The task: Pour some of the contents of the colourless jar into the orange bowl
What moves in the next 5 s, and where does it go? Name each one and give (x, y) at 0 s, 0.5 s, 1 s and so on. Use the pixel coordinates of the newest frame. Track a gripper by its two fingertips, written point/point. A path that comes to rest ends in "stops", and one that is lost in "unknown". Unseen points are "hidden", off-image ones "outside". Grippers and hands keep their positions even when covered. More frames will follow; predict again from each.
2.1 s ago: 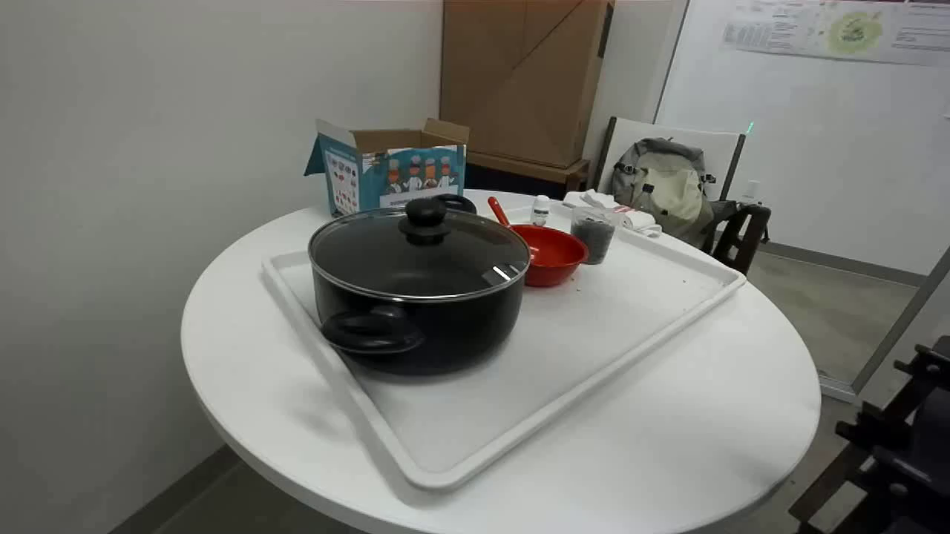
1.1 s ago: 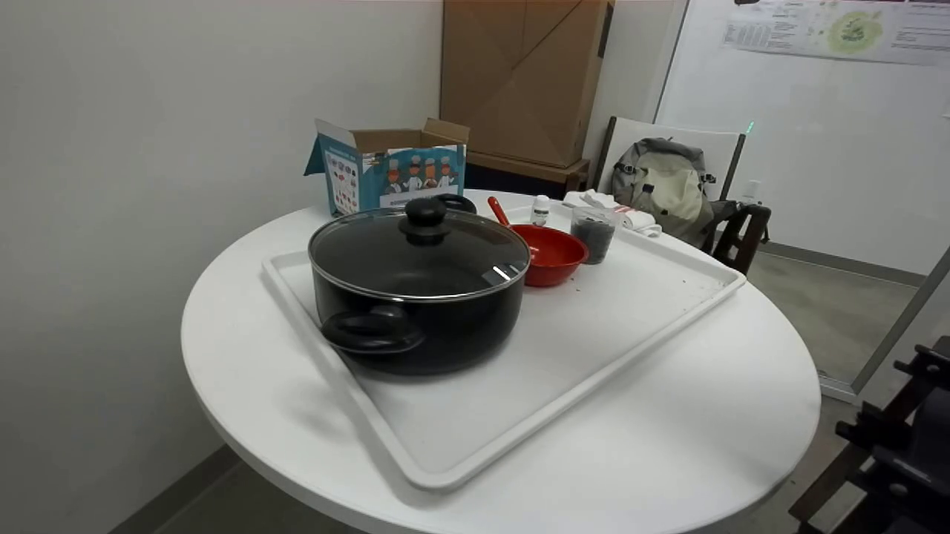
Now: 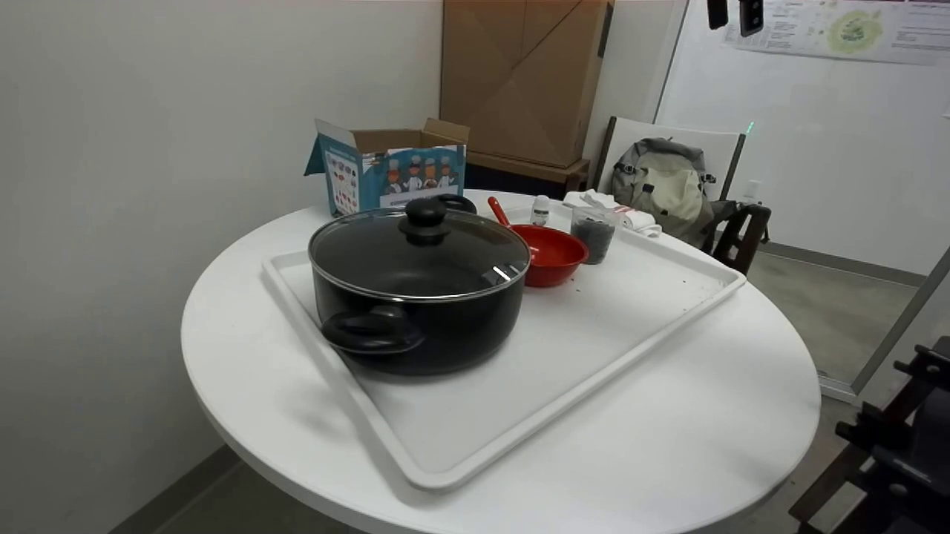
gripper: (719, 27)/(748, 35) (759, 28)/(812, 16) (763, 27)/(817, 14) (742, 36)/(794, 27) (709, 82)/(760, 79) (669, 114)/(716, 116) (635, 127)/(678, 134) (611, 148)/(652, 157) (614, 175)/(656, 182) (609, 191)/(651, 198) (601, 196)/(642, 203)

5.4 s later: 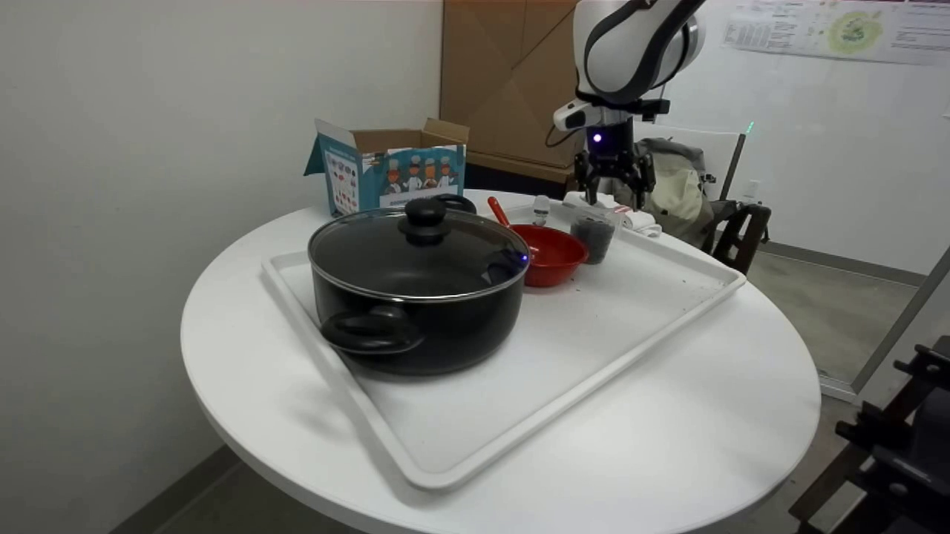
clear measuring jar with dark contents: (594, 236) (592, 237) (591, 239) (590, 239) (590, 239) (589, 239) (585, 238) (579, 235) (573, 205) (578, 156) (563, 163)
gripper: (594, 203)/(635, 209) (590, 218)/(629, 222) (596, 226)/(611, 228) (587, 224)/(616, 227) (576, 218)/(619, 223) (581, 213)/(619, 218) (593, 217)/(607, 219) (588, 218)/(600, 220) (582, 189)/(595, 190) (582, 126)/(596, 126) (563, 129)/(578, 126)

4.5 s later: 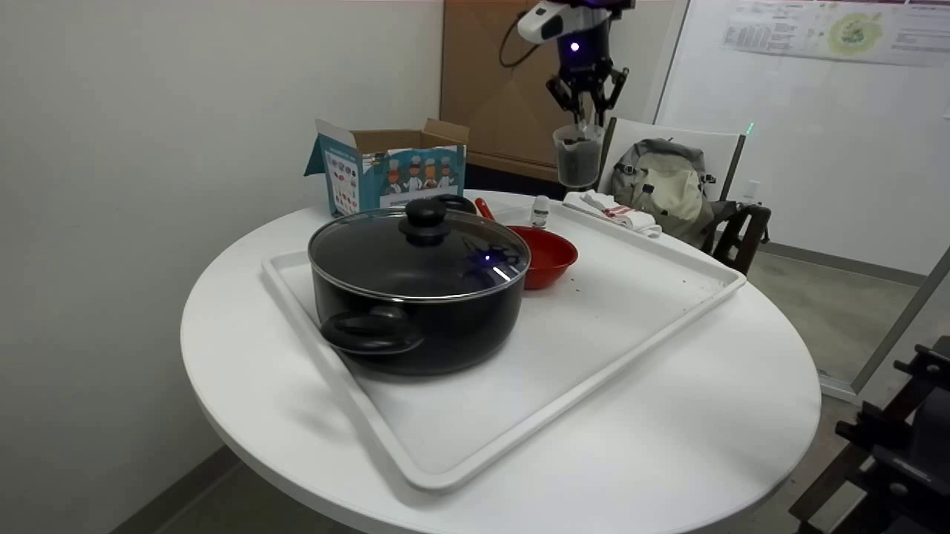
clear measuring jar with dark contents: (579, 156) (564, 163) (559, 159) (551, 155) (538, 152) (540, 154) (544, 154) (552, 159) (564, 167) (578, 173) (582, 180)
gripper: (583, 129)/(597, 128) (563, 127)/(579, 125) (560, 125)/(574, 126) (558, 111)/(573, 112) (534, 107)/(550, 108) (537, 110)/(554, 110) (538, 107)/(554, 107) (548, 114)/(564, 115) (564, 124)/(580, 125) (585, 131)/(600, 133) (599, 141)/(612, 144)

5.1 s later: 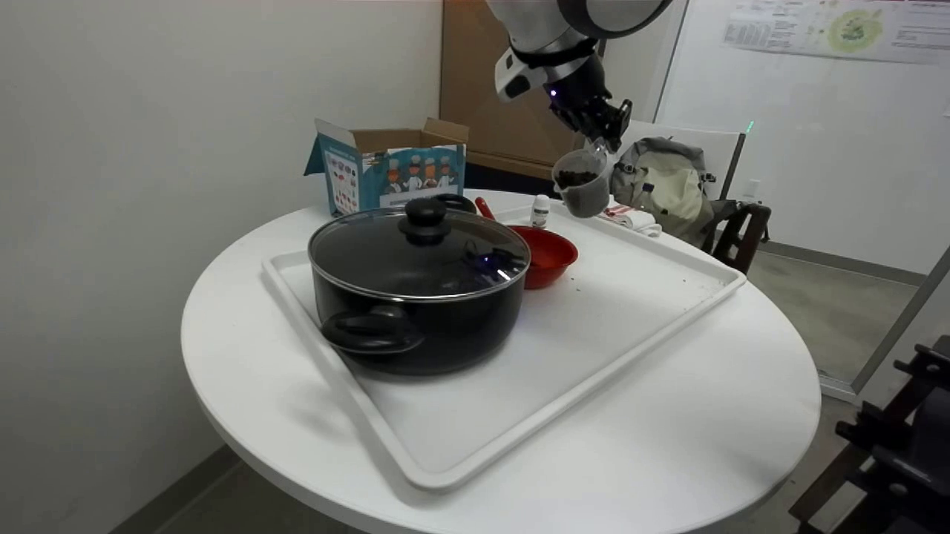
clear measuring jar with dark contents: (583, 182) (596, 183) (604, 185) (600, 196) (602, 214) (600, 232) stops
gripper: (599, 146)/(612, 149) (611, 161)/(623, 163) (632, 154)/(644, 156) (623, 176)/(633, 179) (633, 192)/(643, 195) (626, 218)/(635, 222) (622, 217)/(639, 224) (609, 186)/(640, 198) (613, 123)/(643, 134) (634, 77)/(646, 83) (608, 71)/(593, 72)

